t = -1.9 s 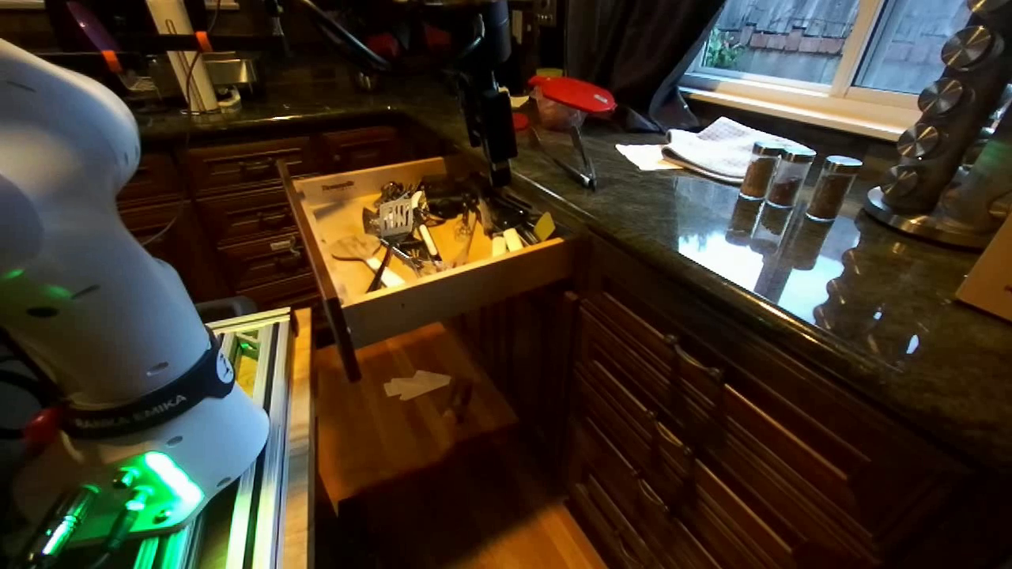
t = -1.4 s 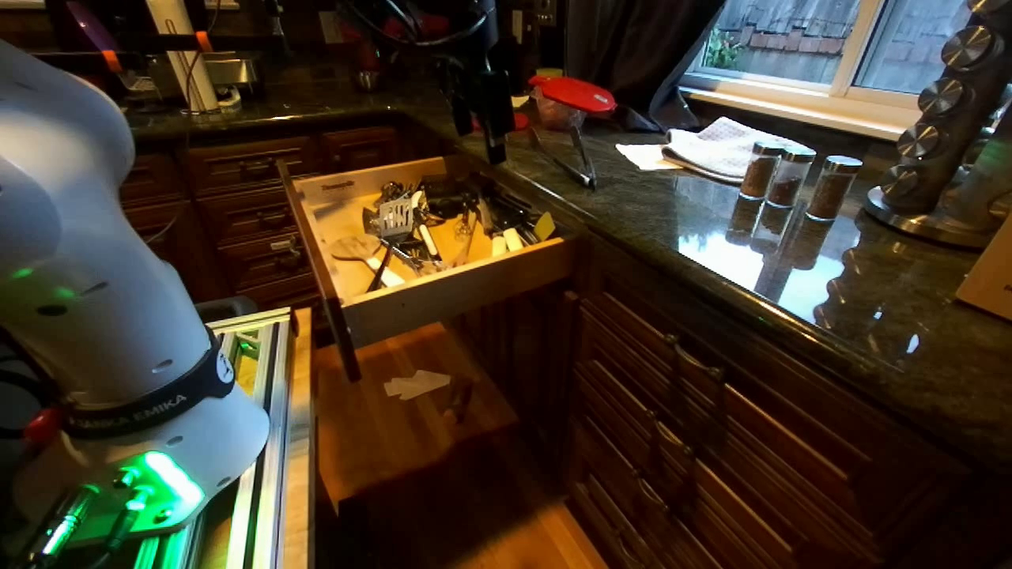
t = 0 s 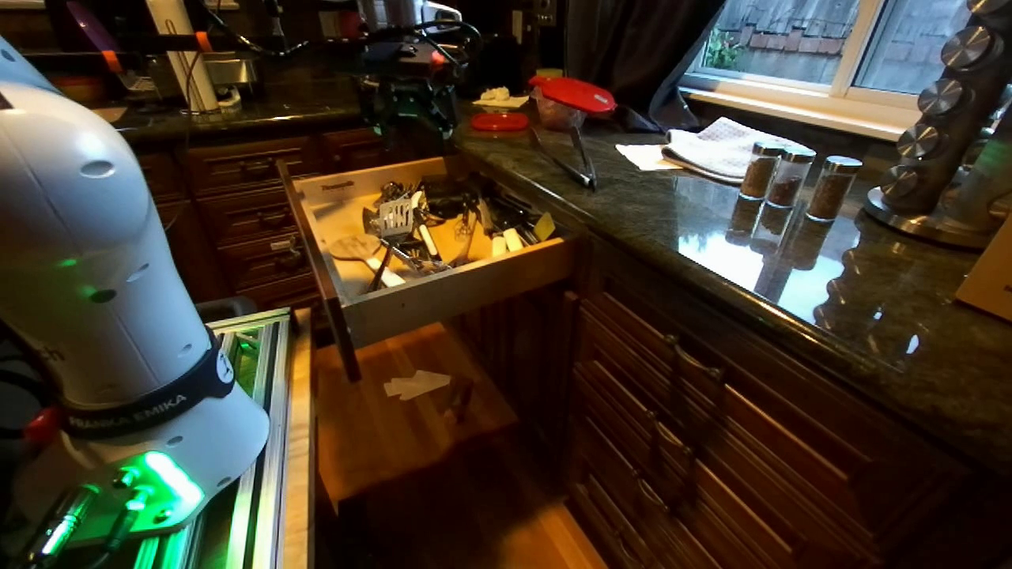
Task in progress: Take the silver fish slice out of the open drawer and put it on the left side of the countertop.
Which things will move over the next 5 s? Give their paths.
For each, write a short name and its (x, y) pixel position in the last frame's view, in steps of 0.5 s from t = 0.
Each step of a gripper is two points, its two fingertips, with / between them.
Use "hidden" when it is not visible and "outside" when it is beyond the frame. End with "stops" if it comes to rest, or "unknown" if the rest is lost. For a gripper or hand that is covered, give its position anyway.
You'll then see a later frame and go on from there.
gripper: (442, 151)/(392, 148) (423, 157)/(372, 157) (404, 178)/(356, 178) (400, 208)/(355, 204) (403, 215)/(359, 210) (403, 209)/(359, 203) (402, 218)/(359, 213) (403, 225)/(371, 224) (396, 238)/(381, 238) stops

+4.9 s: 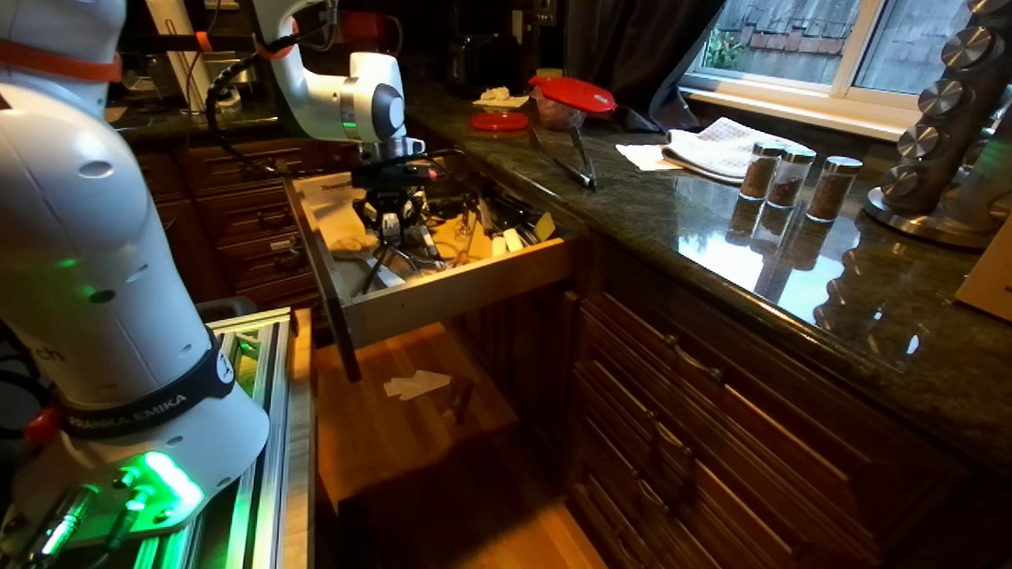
silver fish slice: (383, 247) (384, 247) (379, 248) (386, 233) (390, 219) (396, 199) (404, 175) (450, 148) (520, 118) (561, 111) (600, 116)
gripper: (402, 242)/(384, 243) (398, 243)/(386, 244) (394, 241)/(385, 242) (390, 221)/(388, 221) (395, 213)/(393, 213) (402, 182)/(400, 182) (410, 162)/(408, 163) (459, 138)/(457, 138) (526, 84)/(524, 85) (558, 93)/(556, 94) (601, 98)/(599, 99)

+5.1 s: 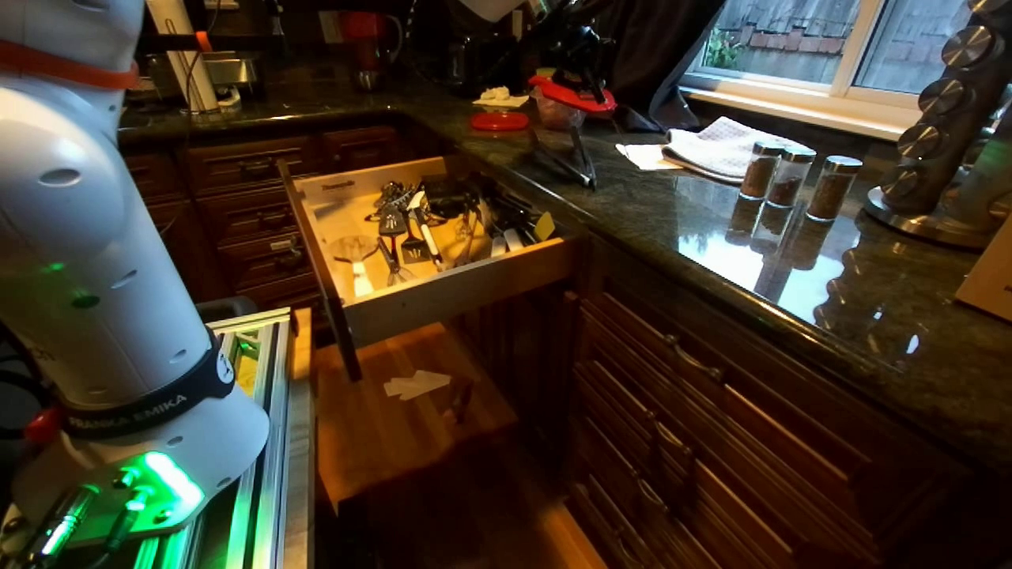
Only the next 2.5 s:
silver fish slice: (606, 117) (616, 145) (617, 159) (615, 164) stops
gripper: (604, 100)/(603, 101) (617, 127)/(616, 128) (622, 143)/(617, 145) (627, 132)/(600, 145) (624, 77)/(583, 98) (545, 95)/(503, 97)

